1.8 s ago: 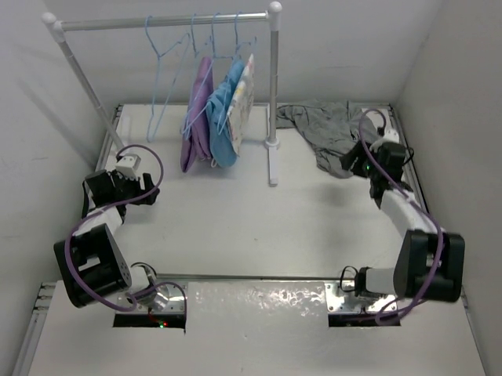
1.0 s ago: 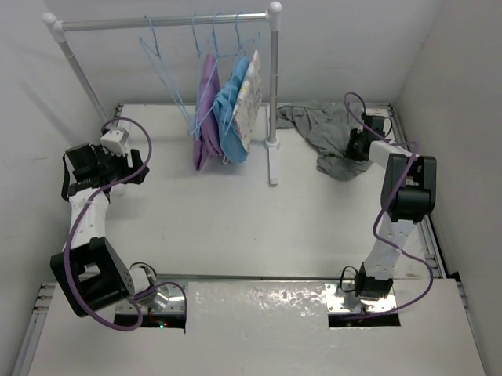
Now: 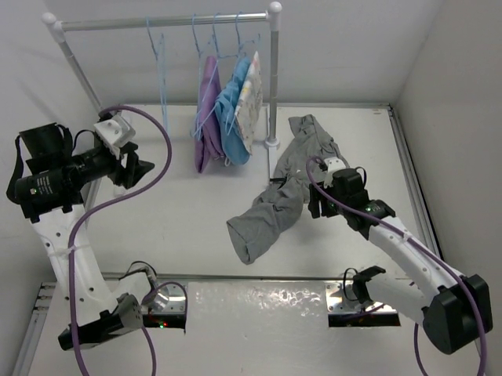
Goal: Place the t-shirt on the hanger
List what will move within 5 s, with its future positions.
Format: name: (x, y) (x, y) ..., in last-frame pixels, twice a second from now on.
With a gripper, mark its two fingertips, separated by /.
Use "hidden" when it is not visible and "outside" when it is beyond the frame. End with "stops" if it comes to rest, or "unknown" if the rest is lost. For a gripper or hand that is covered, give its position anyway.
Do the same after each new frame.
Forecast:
gray t-shirt: (289, 188) (289, 188) (289, 188) (291, 187) (293, 186) (302, 189) (312, 200) (307, 202) (304, 203) (305, 201) (308, 199)
robot's left gripper: (141, 147)/(155, 163) (188, 165)/(196, 181) (232, 191)/(235, 211) (284, 191)/(290, 211) (262, 217)/(268, 229) (252, 192)/(253, 193) (231, 217)/(233, 228) (263, 200)/(267, 211) (272, 215)/(273, 216) (274, 180)/(274, 181) (235, 223)/(236, 228)
robot's right gripper: (309, 206)/(326, 202) (309, 201)/(328, 199) (309, 202)/(327, 200) (326, 184)/(340, 187) (312, 173)/(328, 175) (347, 171)/(348, 171) (341, 190)/(364, 196) (315, 200)/(327, 200) (316, 210)/(319, 210) (333, 191)/(334, 191) (333, 212)/(334, 212)

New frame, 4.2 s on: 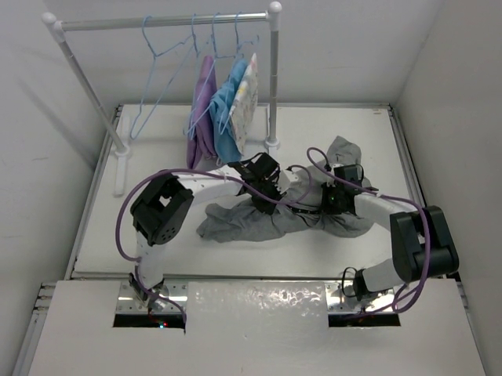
gray t-shirt: (304, 202) (306, 200) (308, 199) (307, 199) (306, 198) (304, 193) (302, 189) (300, 198) (298, 205) stops
robot's left gripper: (272, 213)/(272, 214) (269, 168)/(269, 170) (231, 230)/(232, 238) (276, 205)/(279, 216) (277, 215)/(279, 220) (273, 186)/(273, 188) (278, 158)/(278, 159) (280, 188)/(280, 190) (279, 187)/(279, 189) (276, 185)/(277, 187) (268, 180)/(270, 187)
robot's right gripper: (320, 210)/(321, 210) (339, 173)/(340, 173) (331, 217)/(332, 217) (327, 225)/(328, 225) (326, 226)/(327, 226) (332, 203)/(333, 203) (341, 175)/(342, 175) (309, 201)/(329, 189) (286, 207)/(296, 192) (279, 205)/(279, 204) (291, 191)/(291, 190)

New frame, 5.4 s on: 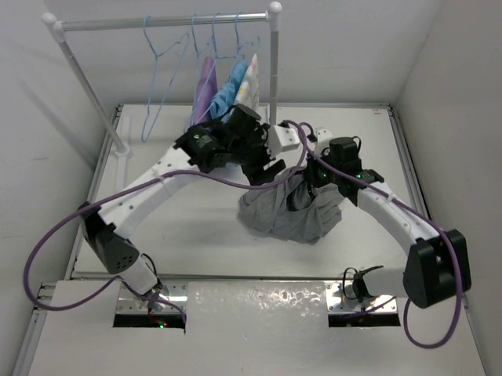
light blue wire hanger: (162, 81) (161, 81) (162, 81) (161, 81) (164, 81) (158, 72) (135, 76) (130, 58) (172, 58) (290, 121) (310, 157)
robot's left gripper: (265, 158)/(273, 179) (191, 114)/(216, 142) (127, 65)/(163, 78) (134, 74)/(162, 85) (161, 100)/(165, 102) (151, 88)/(153, 89) (127, 93)/(129, 94) (125, 85)/(127, 86) (137, 76)/(139, 77) (258, 116)/(259, 118) (285, 155)/(286, 156)
robot's right gripper: (304, 176)/(305, 175) (306, 182)/(307, 182) (305, 185)/(306, 184) (305, 188)/(306, 187) (305, 189)/(306, 189) (306, 191)/(306, 191) (308, 195)/(309, 195) (310, 196)/(334, 191) (322, 178)/(350, 167) (342, 165)/(377, 146) (354, 169)/(391, 150)

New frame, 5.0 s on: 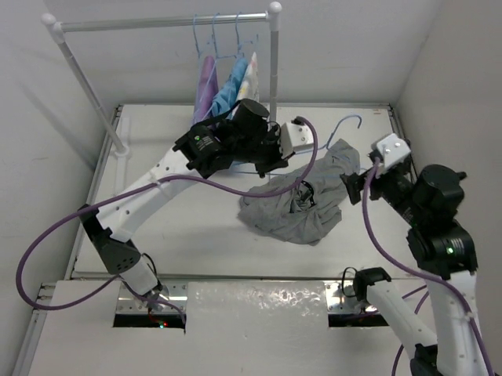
light blue wire hanger: (309, 159) (303, 181) (315, 197) (327, 201) (350, 207) (356, 211) (344, 213) (336, 209) (328, 208) (308, 228) (306, 226)
robot's left gripper: (288, 163)/(288, 165) (282, 183)/(282, 185) (288, 175)/(288, 195) (302, 142)/(313, 172) (289, 195)/(293, 201) (288, 200)/(288, 201) (273, 164)/(274, 165) (276, 173)/(277, 174) (272, 177)/(273, 178) (252, 186)/(259, 201) (252, 182)/(259, 192)
robot's right gripper: (342, 173)/(374, 152) (312, 181)/(321, 167) (318, 187)/(319, 187) (335, 196)/(336, 196) (364, 200)/(365, 200) (361, 204)/(362, 204) (344, 207)/(345, 207) (333, 202)/(334, 202) (321, 204)/(321, 203) (303, 222)/(303, 222) (302, 222)/(302, 221)

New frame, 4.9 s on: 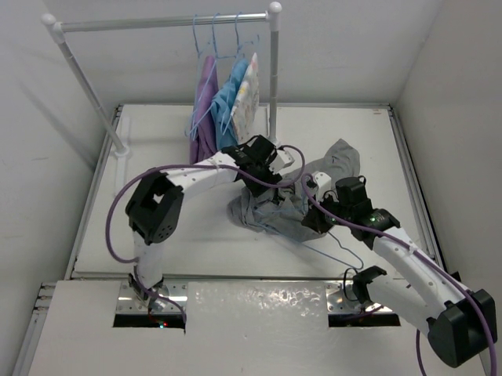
light blue wire hanger: (306, 226) (307, 225) (317, 207) (309, 208) (302, 214) (298, 217) (298, 215) (298, 214) (295, 211) (278, 211) (277, 214)
robot's left gripper: (253, 179)/(261, 192) (261, 182)/(262, 183) (299, 173)/(300, 175) (313, 177)/(313, 179) (287, 167)/(296, 190) (258, 150)/(268, 177) (277, 180)/(272, 207) (282, 192)/(280, 203) (272, 200)/(272, 202) (258, 199)/(257, 201) (255, 204)/(255, 205)
robot's right gripper: (302, 222)/(302, 221) (304, 219)/(304, 218) (309, 194)/(310, 194) (302, 197)/(303, 196) (297, 211)/(298, 210) (296, 211)/(297, 211) (293, 208)/(294, 207) (292, 206)/(293, 206) (289, 212)/(300, 199) (311, 191)/(316, 189) (295, 204)/(307, 202)

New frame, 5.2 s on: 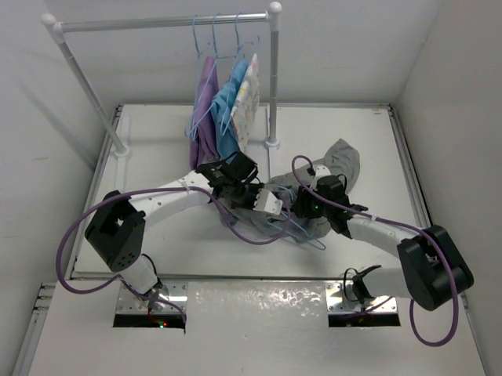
light blue wire hanger: (276, 215) (284, 200) (284, 188) (285, 184) (300, 186) (302, 189) (303, 187) (305, 186) stops
robot's left gripper: (255, 204)/(255, 205) (255, 195)/(255, 197) (253, 184)/(253, 185) (254, 181)/(254, 182) (277, 183)/(277, 185) (281, 190)/(281, 191) (281, 187)/(281, 189) (262, 162)/(261, 184) (239, 165)/(245, 187) (244, 166)/(245, 169) (238, 166)/(238, 167)
robot's right gripper: (293, 207)/(302, 206) (328, 207)/(328, 207) (337, 204)/(338, 204) (349, 193)/(349, 193) (323, 186)/(342, 180) (311, 194)/(325, 184) (305, 193)/(305, 192) (313, 191)/(314, 191) (317, 188)/(317, 187) (318, 190)/(319, 189) (321, 191)/(321, 191)

